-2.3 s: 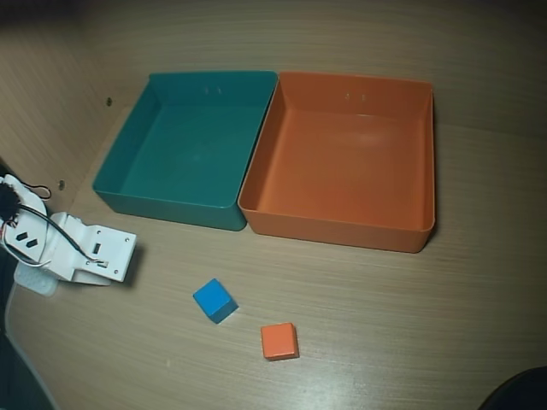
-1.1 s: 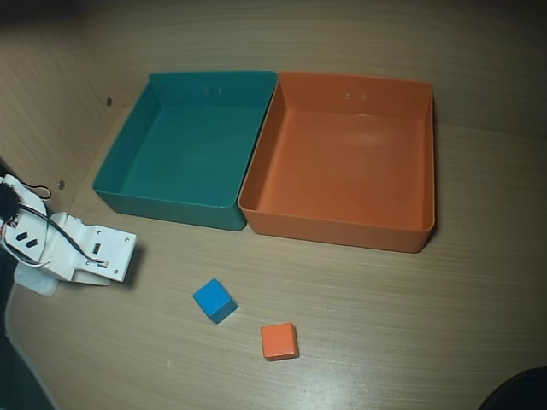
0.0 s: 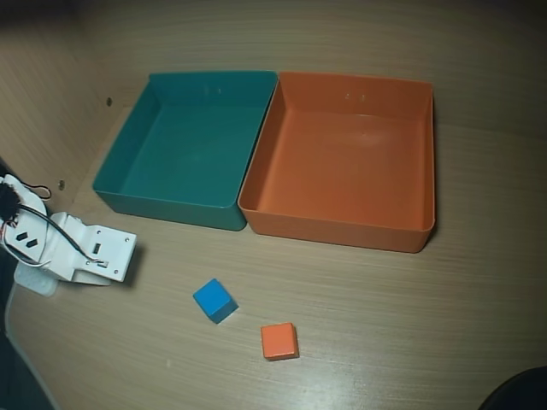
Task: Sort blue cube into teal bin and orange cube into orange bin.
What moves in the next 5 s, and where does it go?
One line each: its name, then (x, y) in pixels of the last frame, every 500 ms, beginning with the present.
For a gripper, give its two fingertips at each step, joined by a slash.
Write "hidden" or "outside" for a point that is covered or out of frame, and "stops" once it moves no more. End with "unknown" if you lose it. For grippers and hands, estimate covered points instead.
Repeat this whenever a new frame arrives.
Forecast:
gripper: (108, 286)/(109, 285) (108, 286)/(109, 285) (108, 286)/(109, 285) (108, 286)/(108, 285) (94, 274)/(95, 272) (144, 272)/(180, 228) (188, 311)/(228, 268) (192, 322)/(236, 288) (198, 317)/(241, 286) (197, 320)/(234, 295) (198, 320)/(216, 308)

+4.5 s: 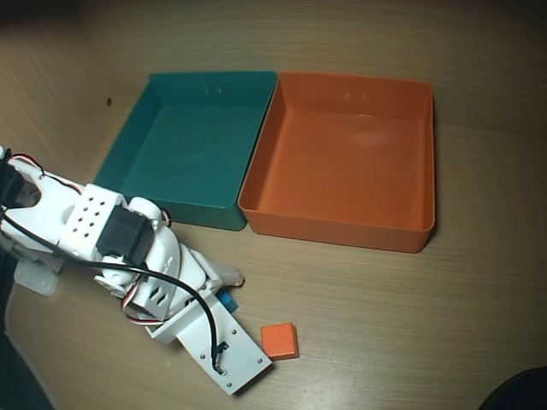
blue cube: (215, 301) hidden hidden (192, 118) (187, 125) (197, 136) (200, 148) (202, 157) (202, 157) hidden (202, 157)
gripper: (197, 320)/(234, 295) (198, 320)/(216, 308) (224, 242)/(237, 217) (201, 138)/(200, 122) (195, 137)/(190, 124) (204, 146)/(199, 134) (205, 146)/(195, 122) (211, 154)/(206, 136) (213, 178)/(213, 177) (270, 266)/(270, 264) (297, 344)/(297, 342)

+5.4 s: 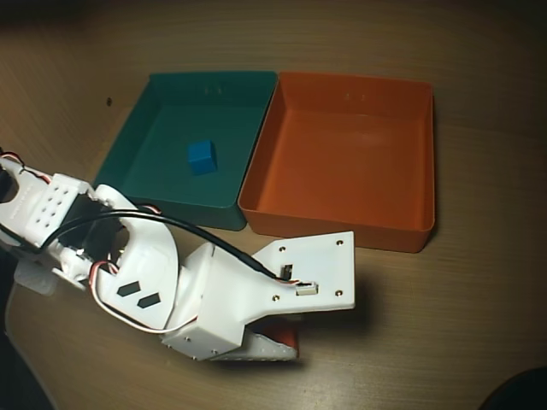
orange cube: (279, 342) hidden (279, 357) (282, 312) (287, 236) (295, 119) (315, 116) (338, 142) (348, 173) stops
gripper: (297, 357)/(304, 325) (291, 373)/(302, 317) (286, 380)/(295, 332) (287, 380)/(292, 358) (300, 264)/(308, 233) (311, 126)/(309, 104) (363, 139)/(358, 118) (364, 160)/(358, 142) (363, 161)/(353, 126) (362, 162)/(361, 156) (360, 164)/(360, 163)

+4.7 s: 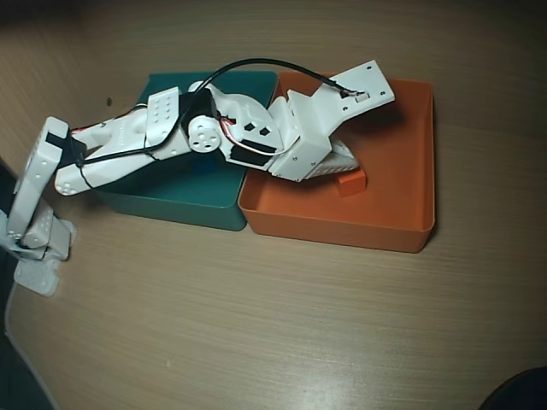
gripper: (362, 161)/(361, 161) (343, 172)/(343, 171) (219, 226)/(219, 225) (124, 276)/(125, 275) (128, 291)/(128, 291) (108, 288)/(109, 288) stops

